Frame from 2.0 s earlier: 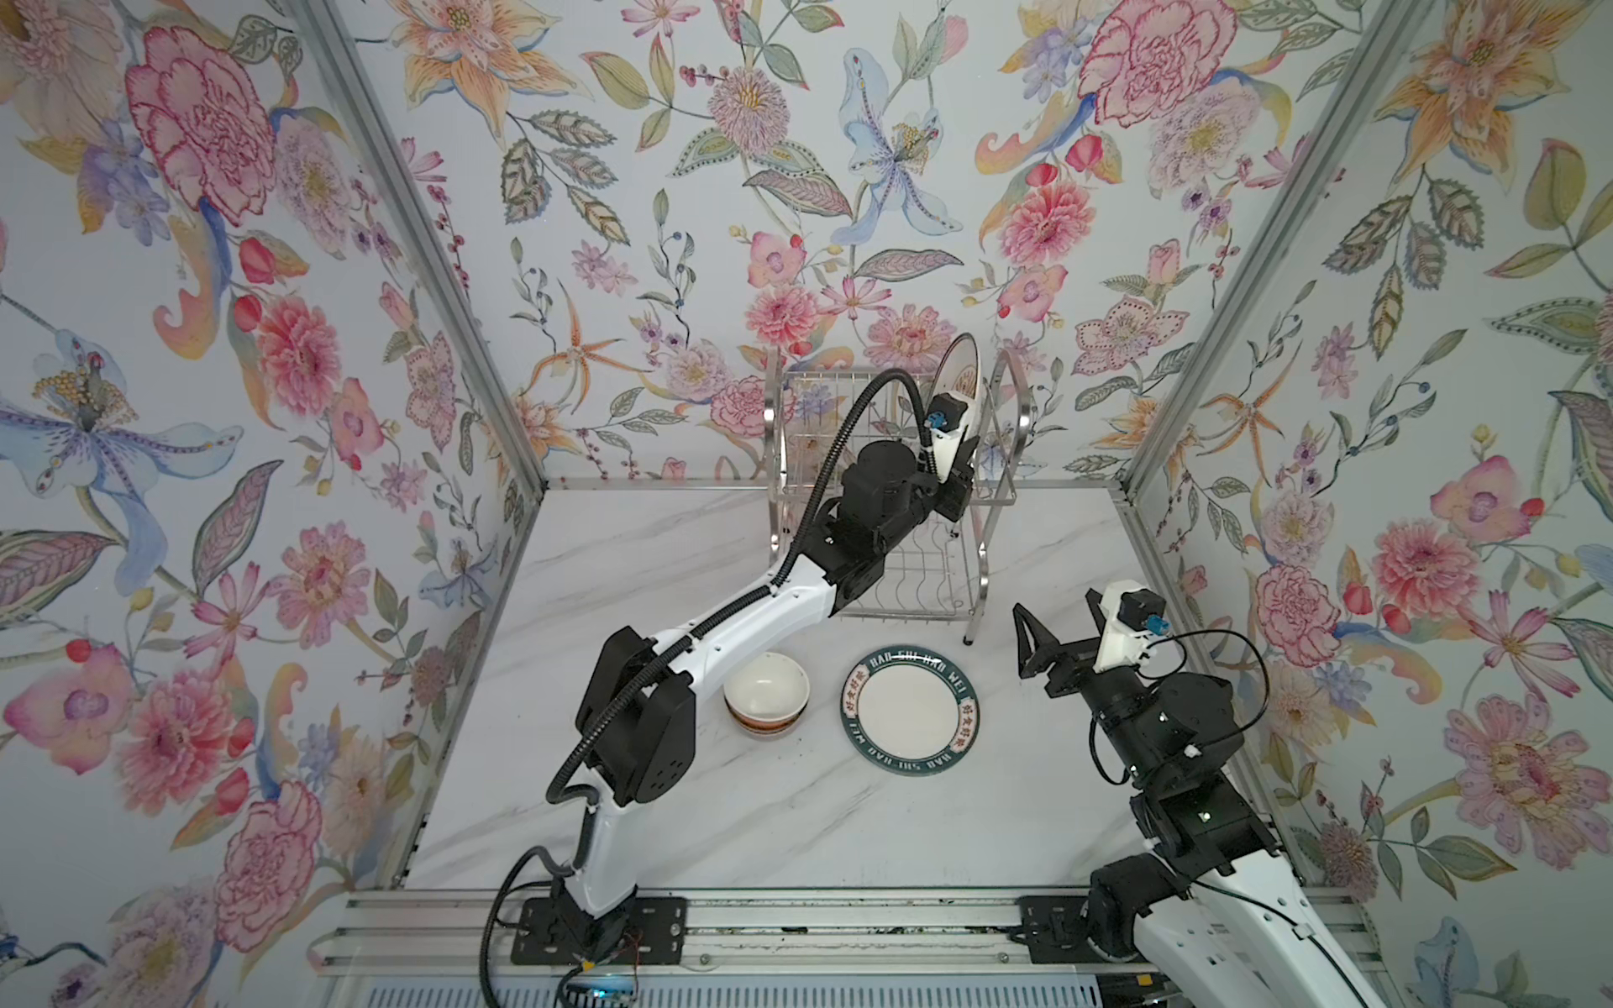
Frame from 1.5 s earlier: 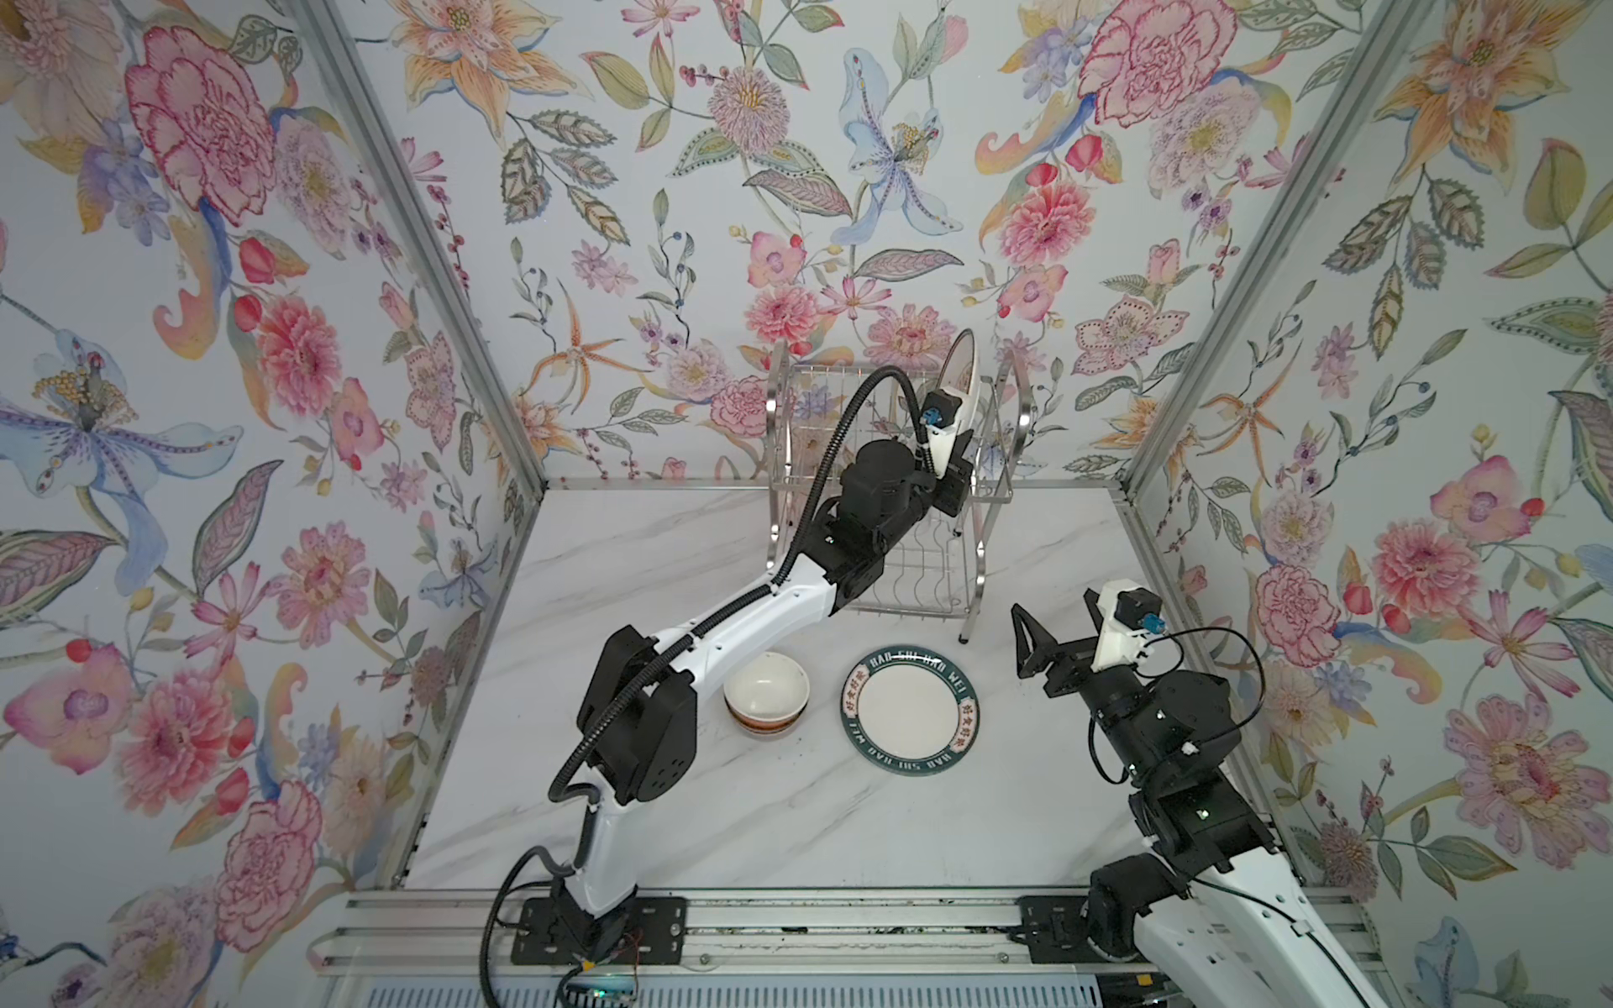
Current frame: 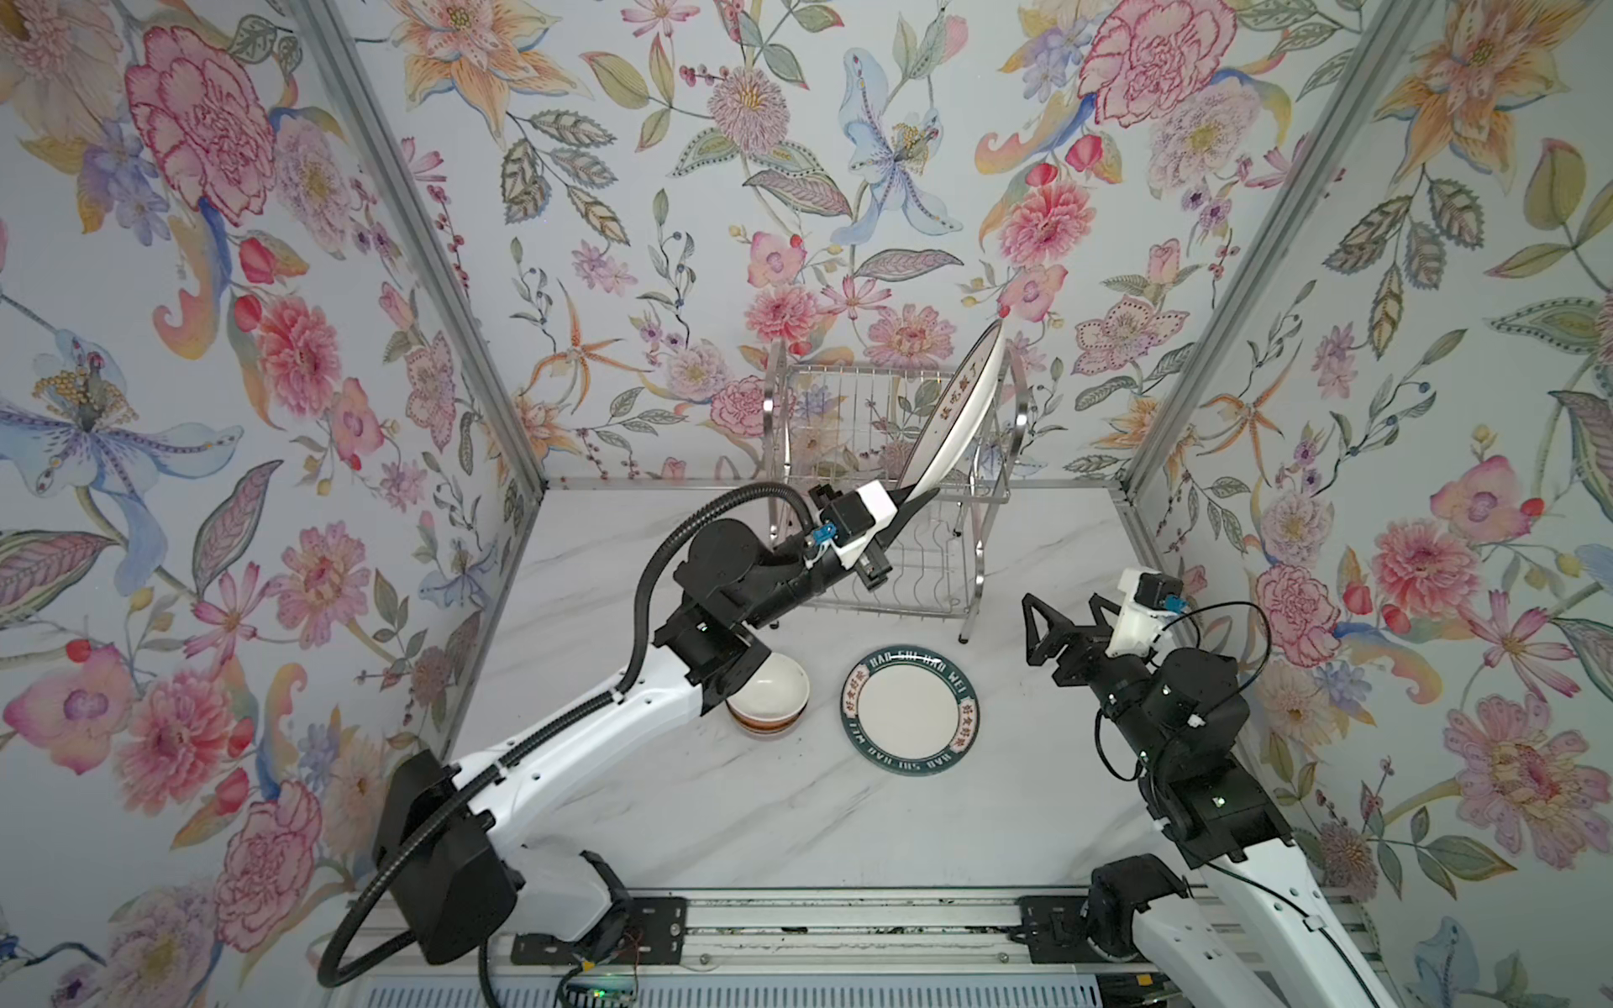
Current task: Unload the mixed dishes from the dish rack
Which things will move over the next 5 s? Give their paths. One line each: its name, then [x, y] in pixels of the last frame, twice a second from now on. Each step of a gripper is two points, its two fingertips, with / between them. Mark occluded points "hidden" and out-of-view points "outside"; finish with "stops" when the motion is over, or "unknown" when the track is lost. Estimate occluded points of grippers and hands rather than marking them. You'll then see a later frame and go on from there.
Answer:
white plate with orange sunburst: [953, 411] [902, 547] [860, 635] [867, 658] [889, 665] [910, 664] [931, 663] [942, 685] [935, 703] stops
robot's left gripper: [934, 482]/[938, 488] [885, 610]/[887, 617] [840, 694]/[840, 699] [851, 707]/[850, 711] [869, 714]/[867, 718] [879, 713]/[877, 717] [885, 664]/[876, 722] [805, 562]/[851, 630] [767, 565]/[818, 627] [765, 580]/[813, 640] [768, 583]/[815, 642]
robot's right gripper: [1026, 597]/[1089, 599] [1033, 606]/[1076, 628] [1028, 615]/[1059, 635] [983, 639]/[1012, 659] [947, 655]/[966, 668] [941, 657]/[948, 661] [966, 656]/[968, 658] [994, 679]/[997, 681] [978, 697]/[981, 699] [972, 697]/[980, 701] [965, 700]/[989, 713]

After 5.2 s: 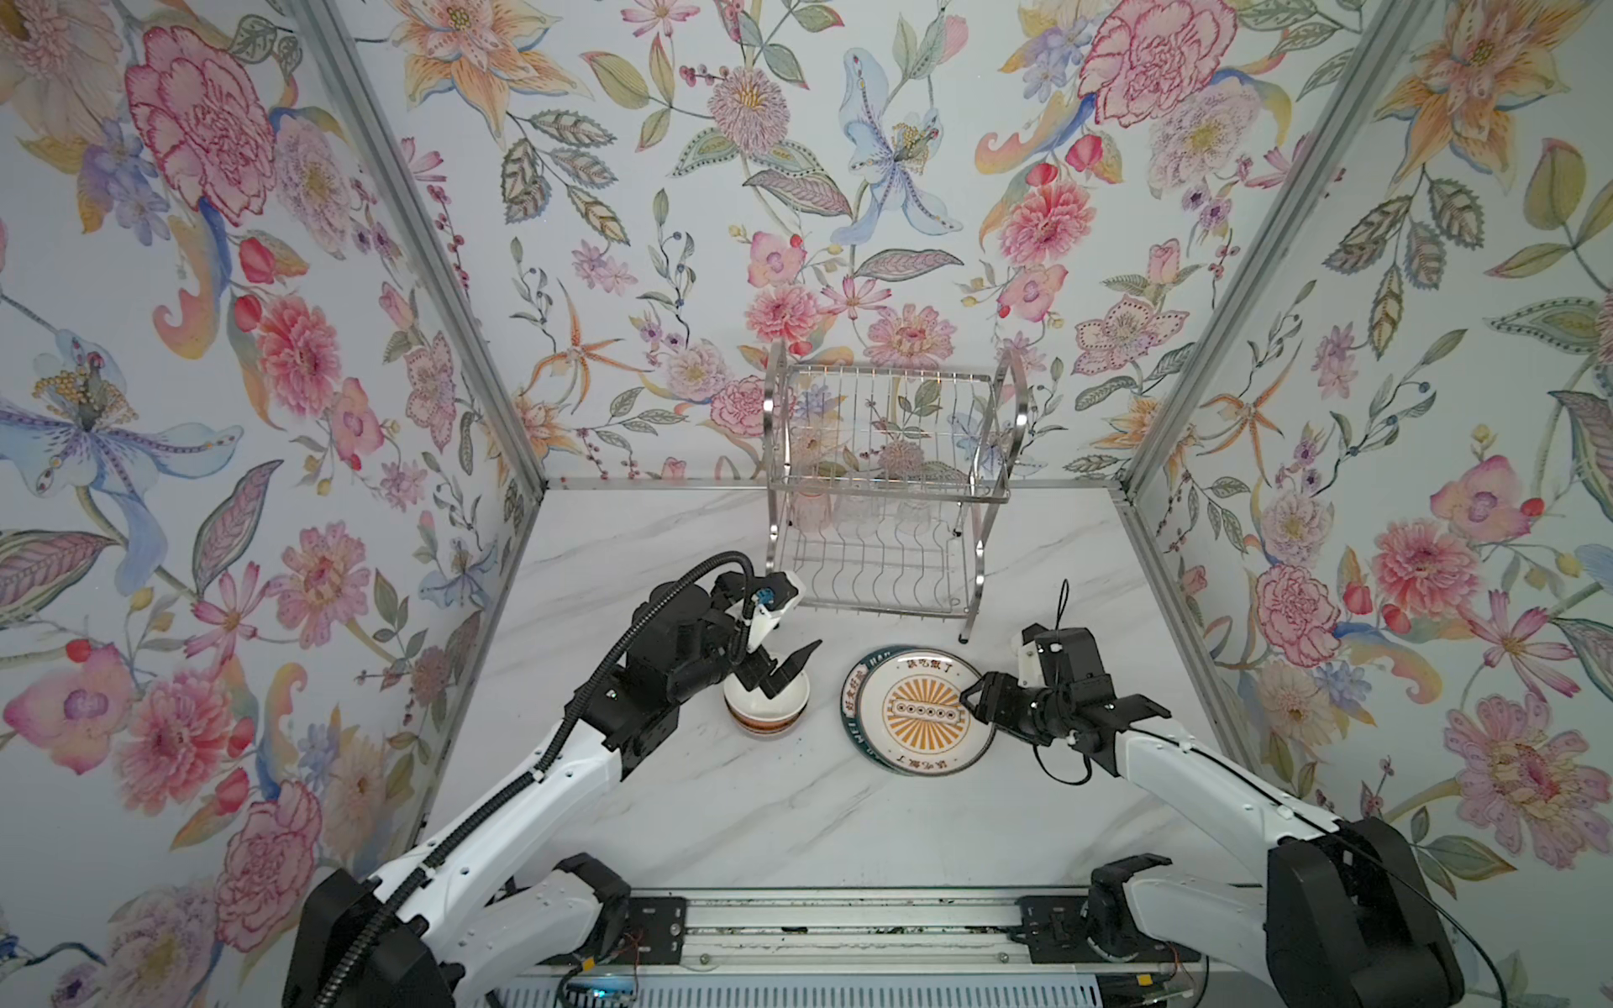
robot's left gripper: [771, 583]/[817, 641] [772, 582]/[818, 639] [770, 575]/[818, 631] [760, 560]/[811, 613] [745, 557]/[800, 597] [751, 559]/[801, 590] [748, 560]/[801, 599] [743, 563]/[796, 604] stops
robot's right gripper: [961, 698]/[990, 712] [954, 690]/[999, 705] [956, 680]/[1016, 693] [953, 647]/[1015, 637] [907, 615]/[966, 585] [869, 576]/[923, 542] [844, 542]/[893, 509] [842, 516]/[888, 482] [834, 507]/[876, 471] [828, 504]/[867, 466] [827, 506]/[859, 472]

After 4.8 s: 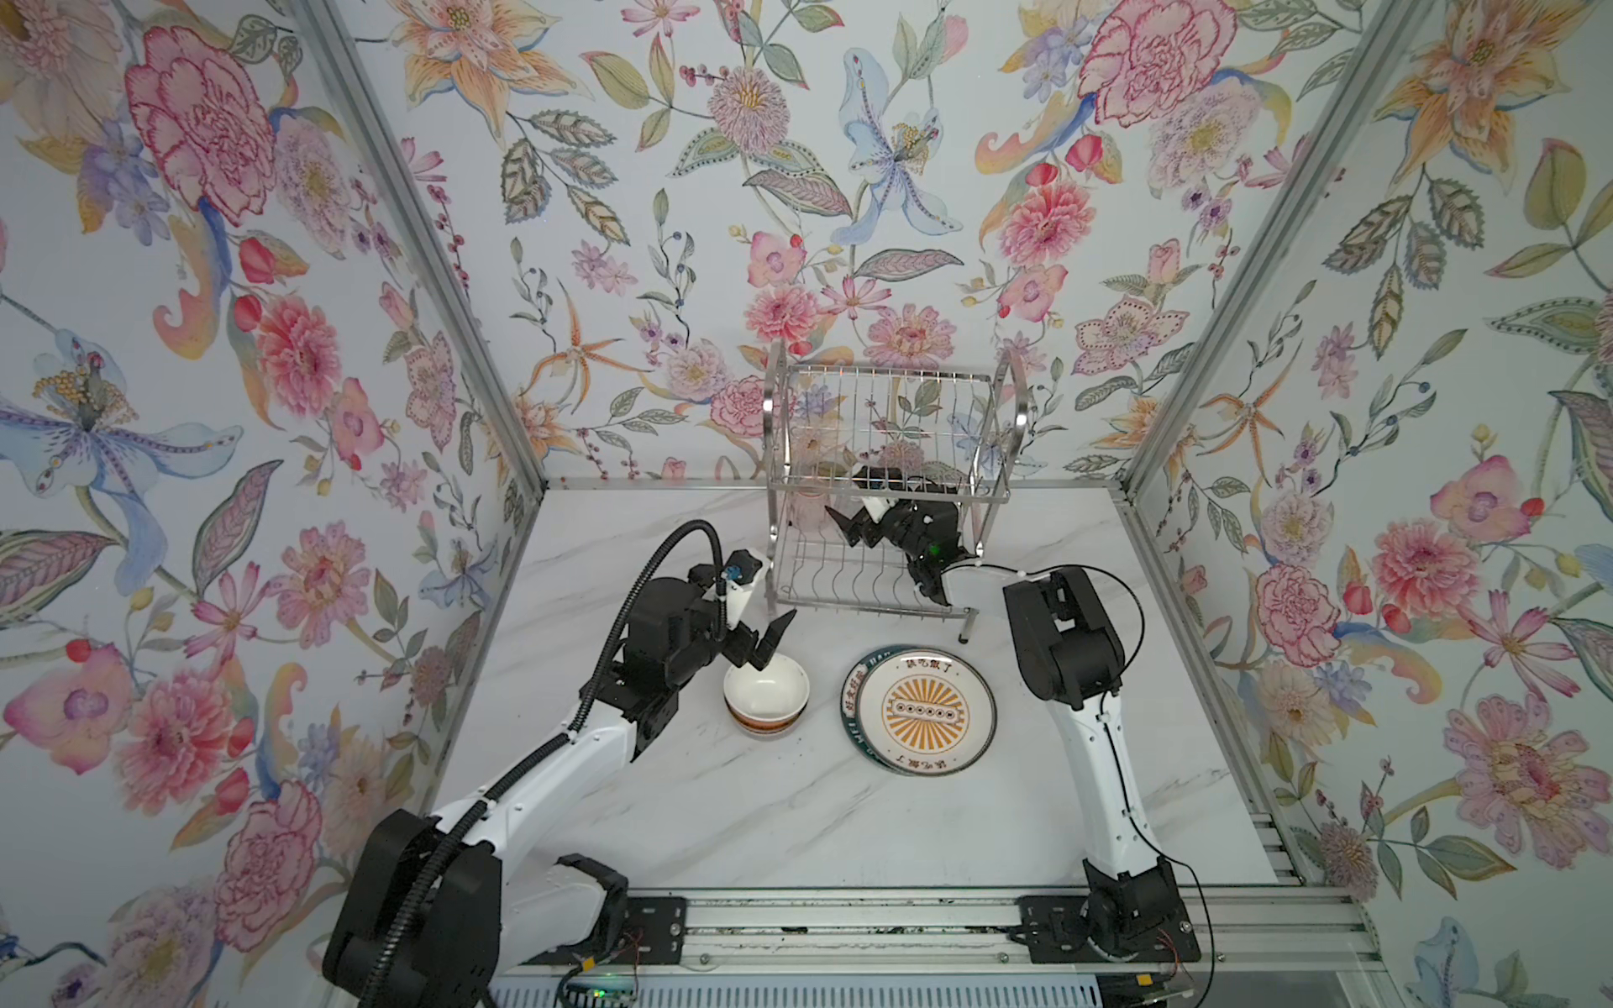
clear cup: [854, 512] [854, 512] [854, 512] [857, 524] [848, 550] [855, 568] [880, 591] [928, 603] stops
robot's left gripper: [740, 570]/[792, 611] [740, 571]/[792, 612] [740, 571]/[792, 612] [740, 570]/[792, 612] [737, 564]/[791, 607] [727, 565]/[783, 611] [728, 571]/[784, 621] [803, 588]/[847, 647] [854, 564]/[892, 620] [892, 569]/[920, 613] [909, 573]/[927, 603]
robot's right gripper: [827, 506]/[863, 469] [829, 505]/[857, 476] [830, 504]/[856, 477] [835, 515]/[861, 488] [824, 541]/[851, 512] [834, 563]/[864, 532] [873, 572]/[904, 551] [950, 549]/[963, 560] [950, 561]/[954, 583] stops

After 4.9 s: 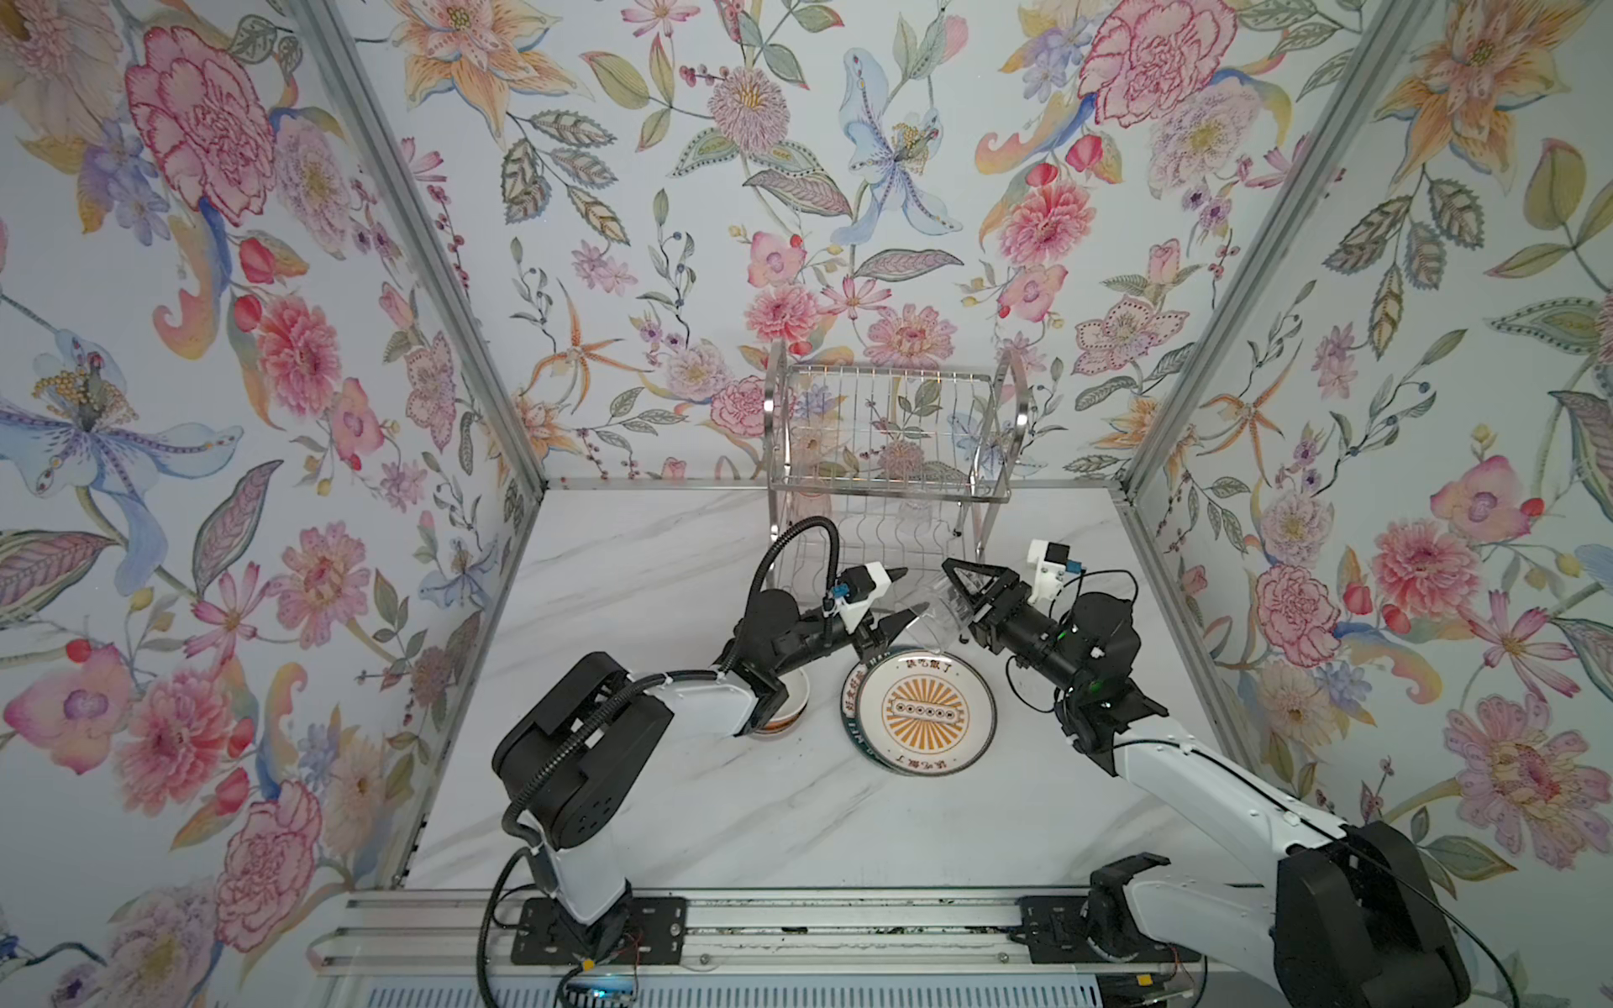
clear cup: [932, 612] [930, 610] [923, 612] [867, 599] [753, 558] [641, 522] [585, 540] [557, 571] [547, 588] [551, 605] [544, 607]
robot's left gripper: [908, 572]/[927, 605] [917, 585]/[922, 593] [910, 593]/[913, 597] [854, 581]/[858, 586] [727, 568]/[732, 570] [607, 502]/[613, 503] [547, 533]/[553, 533] [528, 588]/[532, 587] [524, 597]/[529, 597] [529, 612]/[533, 612] [513, 610]/[532, 608]
robot's right gripper: [946, 564]/[949, 586] [944, 563]/[947, 586] [952, 562]/[958, 589] [934, 577]/[973, 566] [872, 634]/[921, 578] [854, 627]/[904, 569] [852, 638]/[900, 582] [856, 650]/[902, 594] [863, 641]/[910, 588] stops

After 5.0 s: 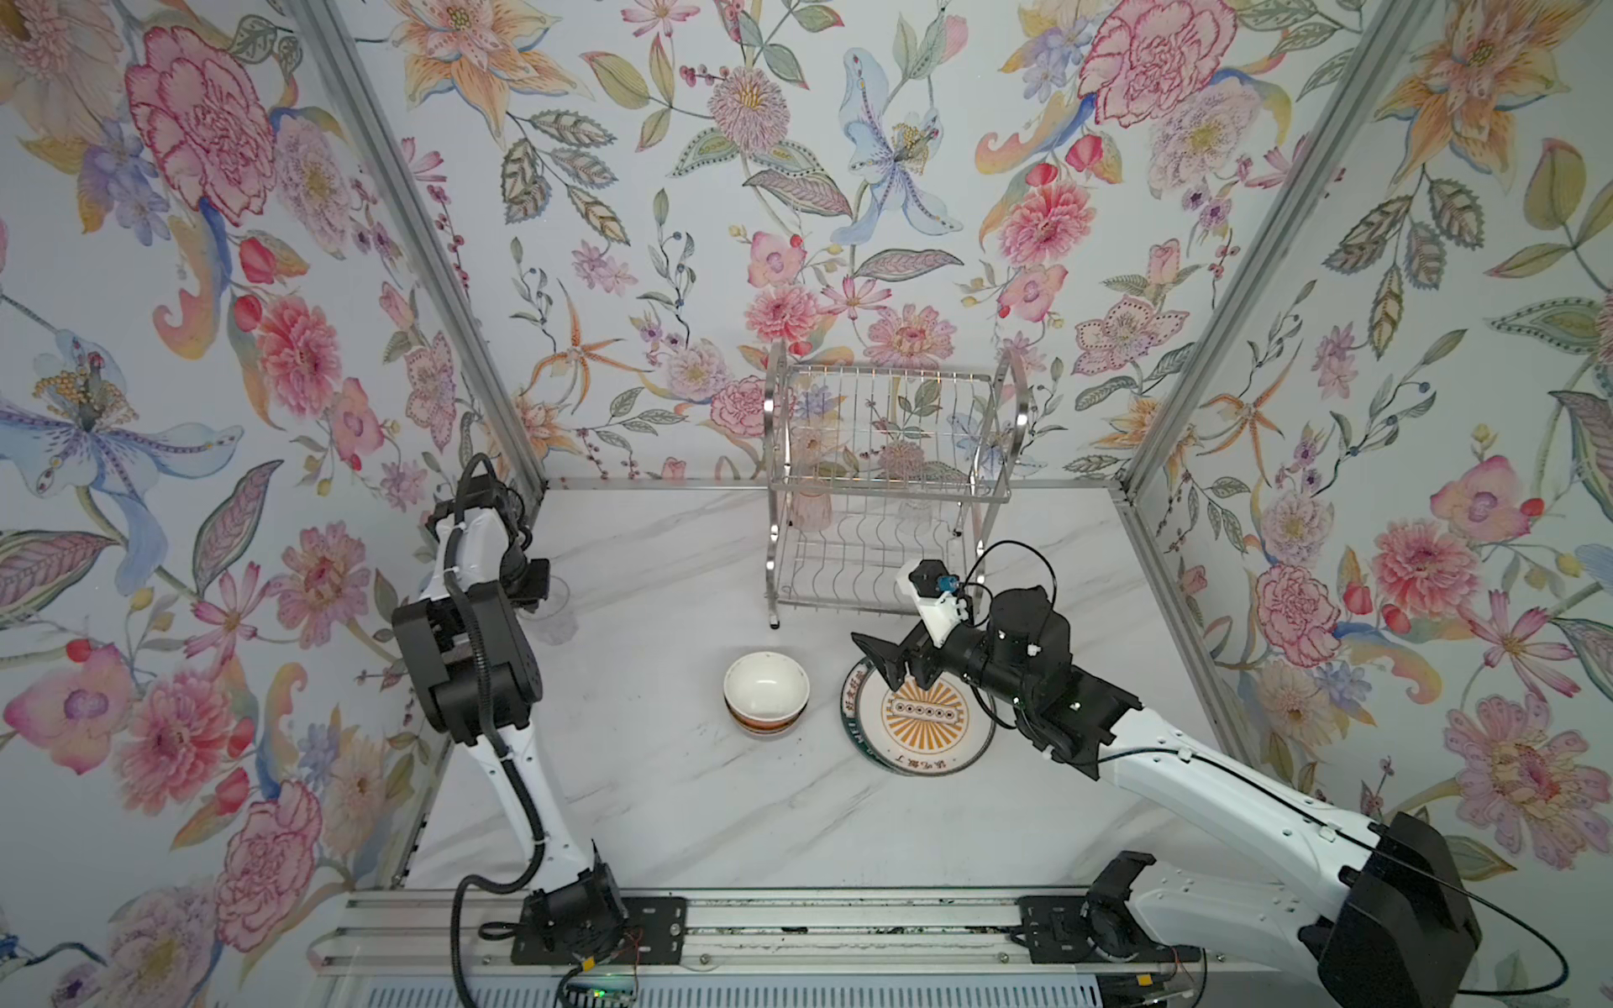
robot's left gripper: [514, 611]/[532, 609] [485, 575]/[533, 571] [496, 524]/[561, 523] [579, 490]/[645, 501] [633, 533]/[695, 565] [670, 559]/[725, 600] [686, 566]/[738, 612] [686, 568]/[738, 615] [690, 577]/[739, 625] [688, 584]/[737, 631] [687, 591]/[736, 638]
robot's right gripper: [854, 634]/[901, 584] [861, 630]/[911, 586] [890, 622]/[944, 585] [895, 644]/[947, 607] [878, 632]/[928, 594] [859, 616]/[906, 577] [825, 583]/[866, 543] [814, 542]/[853, 503] [798, 527]/[833, 485] [795, 521]/[826, 478] [792, 518]/[820, 477]

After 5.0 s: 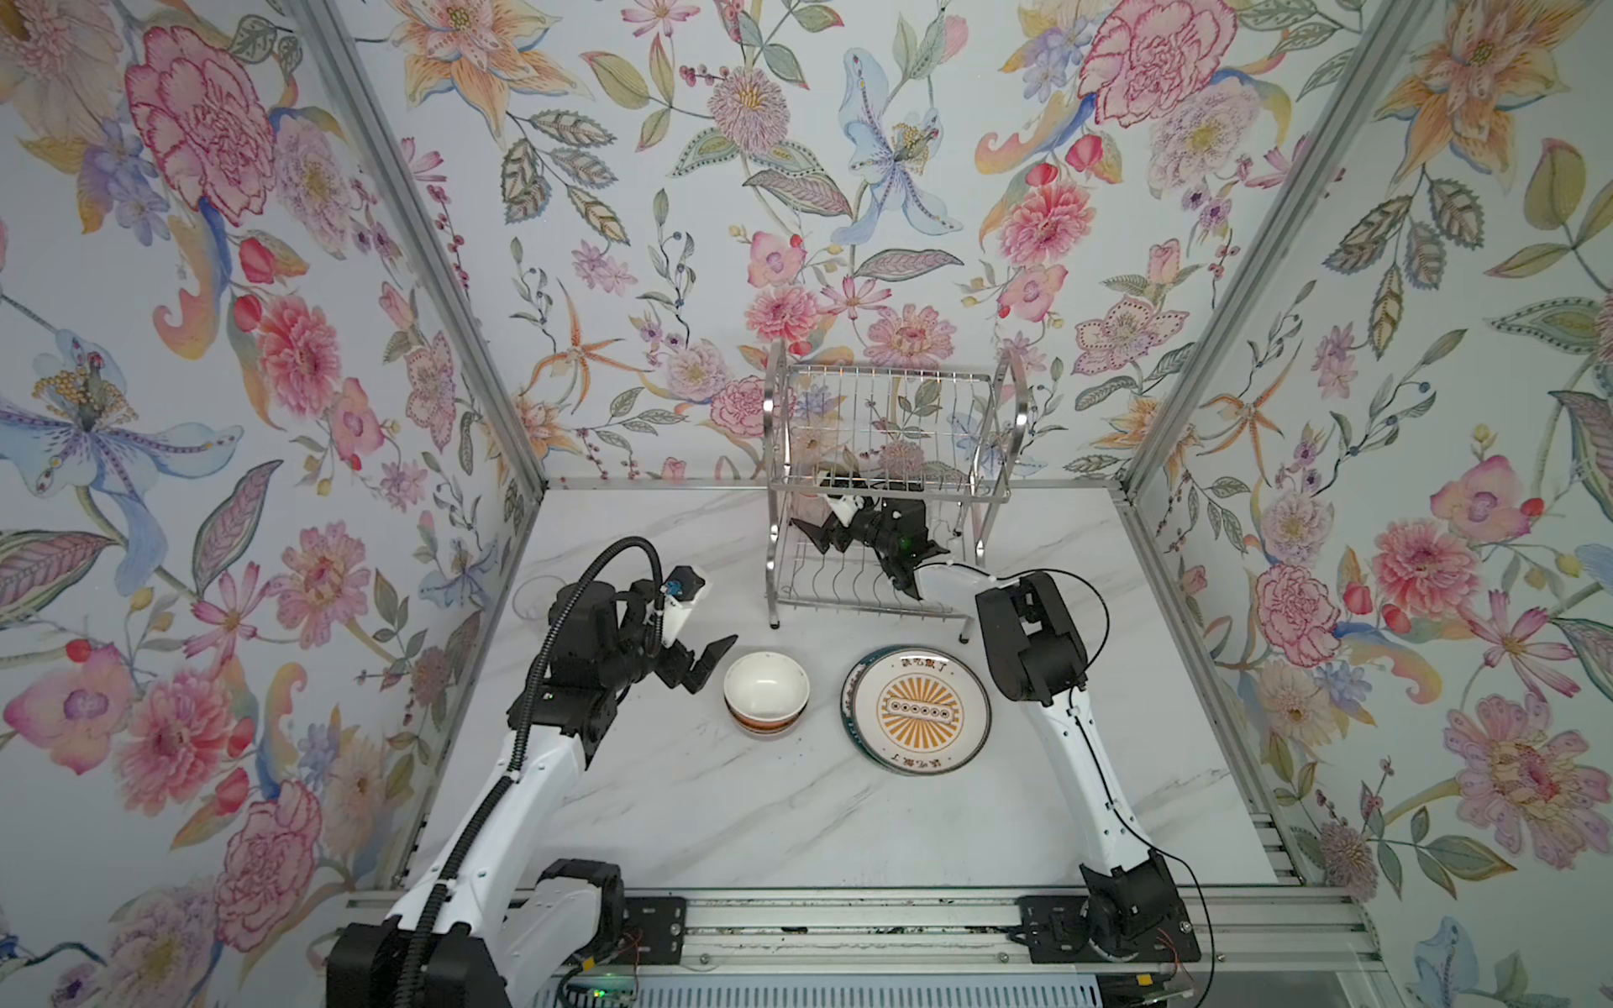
pink translucent cup: [812, 507] [812, 507] [812, 507] [814, 511] [819, 518] [826, 525] [833, 543] [832, 559] [844, 570] [868, 579] [890, 597]
robot's left gripper: [687, 591]/[736, 638] [687, 591]/[736, 638] [686, 591]/[735, 637] [687, 590]/[736, 637] [690, 587]/[740, 635] [693, 583]/[743, 632] [692, 575]/[744, 625] [688, 576]/[742, 628] [695, 587]/[750, 641] [764, 610]/[810, 669] [836, 600]/[871, 651]
robot's right gripper: [792, 518]/[820, 477] [793, 513]/[814, 484] [790, 511]/[813, 479] [793, 508]/[812, 483] [802, 520]/[821, 495] [811, 521]/[831, 497] [818, 539]/[838, 513] [813, 562]/[833, 534] [827, 565]/[850, 540] [884, 549]/[901, 550] [909, 567]/[918, 583]

